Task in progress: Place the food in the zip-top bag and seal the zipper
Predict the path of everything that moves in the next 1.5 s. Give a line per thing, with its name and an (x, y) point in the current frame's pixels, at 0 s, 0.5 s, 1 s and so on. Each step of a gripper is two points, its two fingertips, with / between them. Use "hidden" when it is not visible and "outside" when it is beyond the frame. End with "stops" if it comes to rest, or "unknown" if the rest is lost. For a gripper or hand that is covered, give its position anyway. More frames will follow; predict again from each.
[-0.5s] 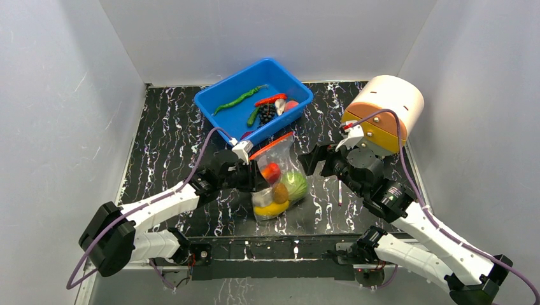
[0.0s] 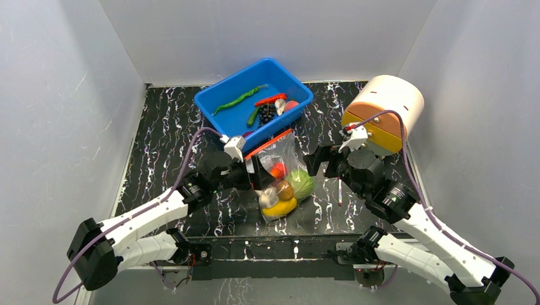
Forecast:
robot's left gripper: (257, 178)/(275, 180) (242, 149)/(264, 153) (205, 126)/(231, 131) (212, 132)/(237, 136)
robot's right gripper: (305, 156)/(328, 153) (309, 148)/(333, 145) (317, 130)/(341, 128) (316, 131)/(340, 129)

